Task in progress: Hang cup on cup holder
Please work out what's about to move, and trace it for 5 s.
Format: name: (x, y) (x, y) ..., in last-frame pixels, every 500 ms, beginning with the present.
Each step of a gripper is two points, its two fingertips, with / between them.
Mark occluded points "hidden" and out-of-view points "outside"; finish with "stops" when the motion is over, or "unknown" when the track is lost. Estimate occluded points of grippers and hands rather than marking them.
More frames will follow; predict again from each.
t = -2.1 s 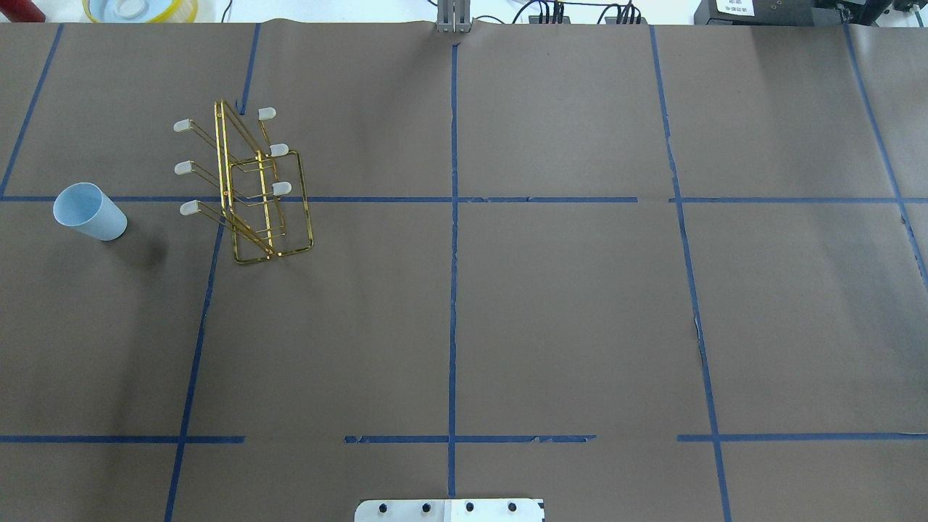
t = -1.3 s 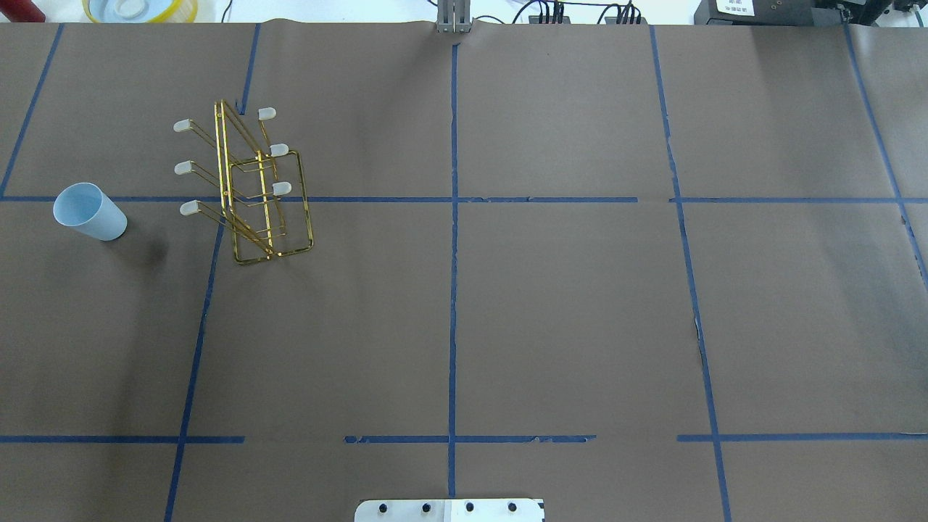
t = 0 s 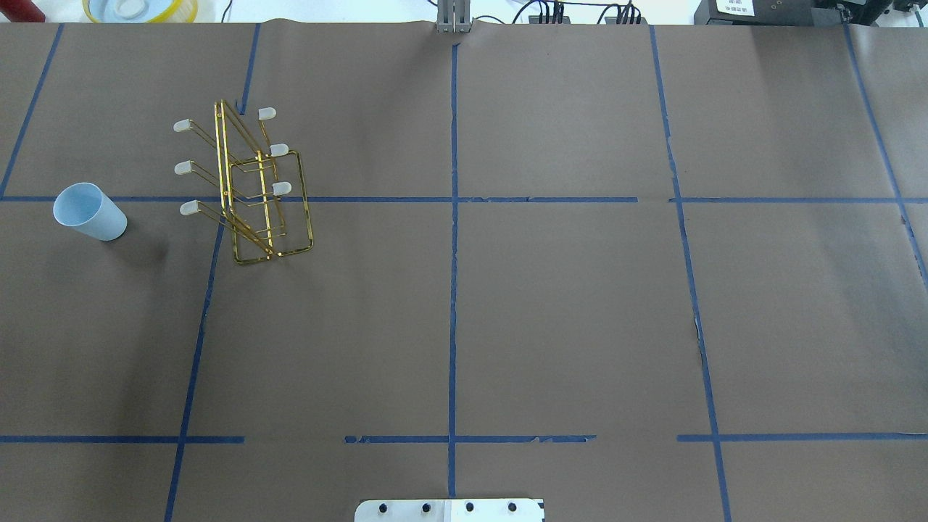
robot's left gripper: outside outside outside outside outside/(27, 139) outside/(41, 165) outside/(35, 178) outside/(38, 202) (12, 231)/(70, 230) (40, 246)/(96, 248) (56, 257)/(109, 259)

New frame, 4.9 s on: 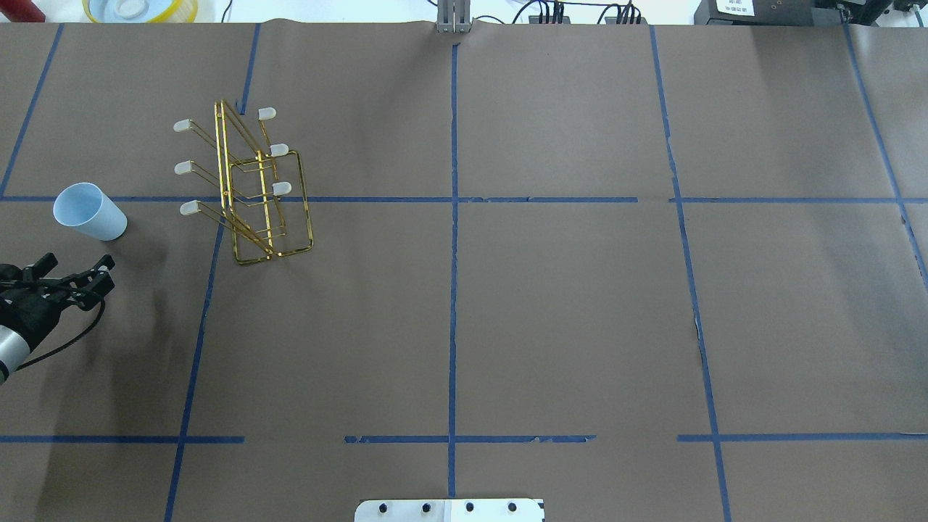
light blue cup: (90, 212) (90, 212) (90, 212) (90, 212) (90, 211) (90, 208) (91, 206) (91, 204) (86, 179) (74, 147) (51, 131)
robot's left gripper: (56, 255)/(109, 258) (59, 253)/(112, 255) (68, 235)/(119, 236) (73, 222)/(124, 221) (78, 215)/(128, 213) (82, 212)/(131, 211) (88, 212)/(130, 211) (94, 211)/(129, 210) (92, 186)/(129, 190) (71, 149)/(115, 163) (44, 129)/(91, 154)

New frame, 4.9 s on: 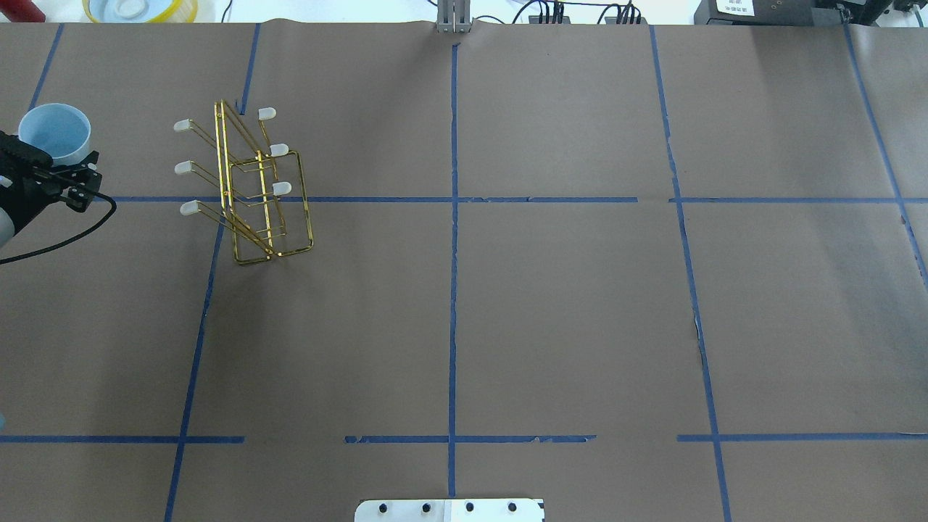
light blue cup: (55, 135) (37, 115) (32, 125) (29, 138) (25, 151) (47, 169) (74, 188) (96, 197) (115, 199) (133, 202) (145, 202)
robot's left gripper: (48, 134)/(95, 156) (11, 99)/(60, 132) outside/(29, 127) outside outside (24, 140)/(14, 162) (63, 160)/(49, 178) (85, 164)/(70, 180) (108, 168)/(91, 184) (127, 171)/(110, 186) (138, 173)/(120, 187)

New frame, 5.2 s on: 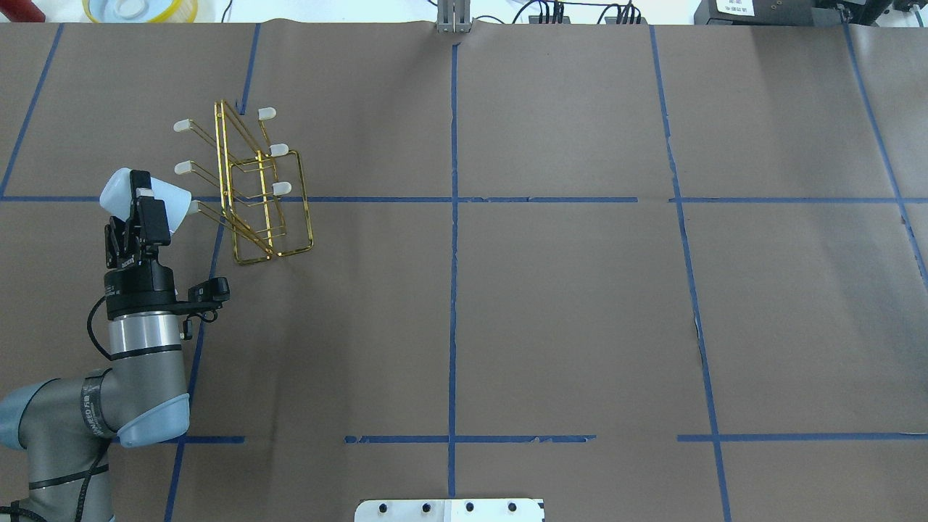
light blue cup: (146, 202) (158, 203) (171, 206) (183, 209) (196, 212) (206, 215) stops
robot's left gripper: (140, 173)/(121, 187) (151, 174)/(132, 188) (161, 176)/(141, 190) (166, 178)/(146, 191) (170, 179)/(144, 197) (164, 177)/(139, 196) (99, 172)/(91, 194) (26, 177)/(68, 202) (3, 189)/(84, 208) (38, 203)/(115, 214) (68, 202)/(131, 216)

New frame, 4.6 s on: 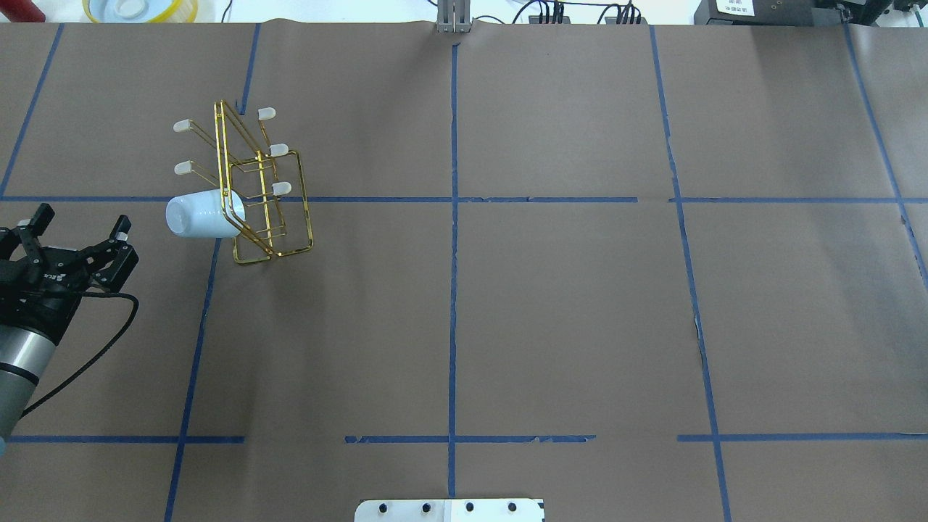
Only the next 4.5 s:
robot's left gripper: (53, 206)/(125, 218) (63, 199)/(124, 213) (17, 184)/(78, 199) (5, 221)/(56, 234) outside/(14, 253) outside outside outside outside outside

